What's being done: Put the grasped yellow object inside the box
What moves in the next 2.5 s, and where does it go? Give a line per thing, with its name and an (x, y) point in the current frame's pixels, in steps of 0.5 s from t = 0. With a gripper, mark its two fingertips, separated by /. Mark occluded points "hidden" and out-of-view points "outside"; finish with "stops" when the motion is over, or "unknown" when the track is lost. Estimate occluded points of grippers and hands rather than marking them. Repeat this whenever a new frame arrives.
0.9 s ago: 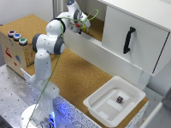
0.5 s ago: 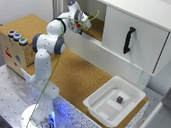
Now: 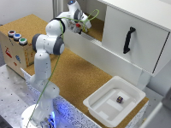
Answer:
yellow block: (85, 29) (84, 34) (87, 44) (93, 59) (102, 77) (106, 87)
gripper: (86, 28)/(84, 27) (81, 30)/(79, 29) (82, 40)/(80, 38) (92, 56)/(91, 54) (102, 75)/(101, 72) (105, 91)/(105, 88)

